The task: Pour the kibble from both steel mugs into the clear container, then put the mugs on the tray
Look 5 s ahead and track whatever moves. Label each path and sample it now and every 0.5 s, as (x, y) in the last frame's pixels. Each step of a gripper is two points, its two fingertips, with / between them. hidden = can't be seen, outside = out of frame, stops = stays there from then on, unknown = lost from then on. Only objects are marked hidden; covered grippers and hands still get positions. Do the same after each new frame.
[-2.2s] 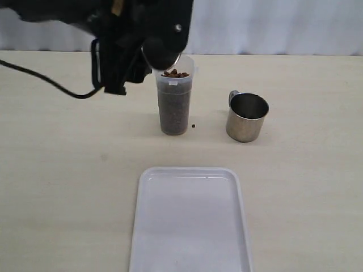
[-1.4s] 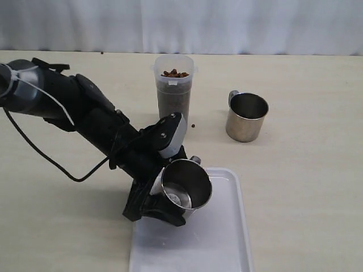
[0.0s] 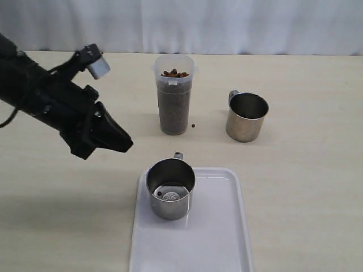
steel mug: (247, 117) (247, 117) (247, 117) (247, 117) (247, 117) (247, 117) (247, 117) (248, 114) (239, 155) (230, 188) (229, 196)
robot's left gripper: (150, 141)/(152, 146) (22, 113)/(22, 113) outside outside stops
robot's right gripper: outside outside outside outside outside (258, 120)/(285, 111) (238, 111)/(261, 99) (235, 112)/(253, 101) (228, 158)/(241, 135) (223, 198)/(229, 168) (223, 200)/(229, 166)

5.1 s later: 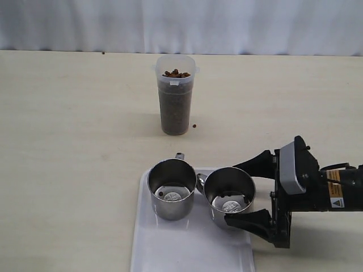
steel mug: (229, 197) (228, 198) (228, 198) (221, 206) (212, 216) stops
robot's right gripper: (223, 201)/(229, 166) (224, 196)/(230, 161) (265, 144)/(268, 141) (243, 173)/(245, 172) (229, 196)/(230, 195) (300, 119)/(303, 118) outside outside outside outside outside

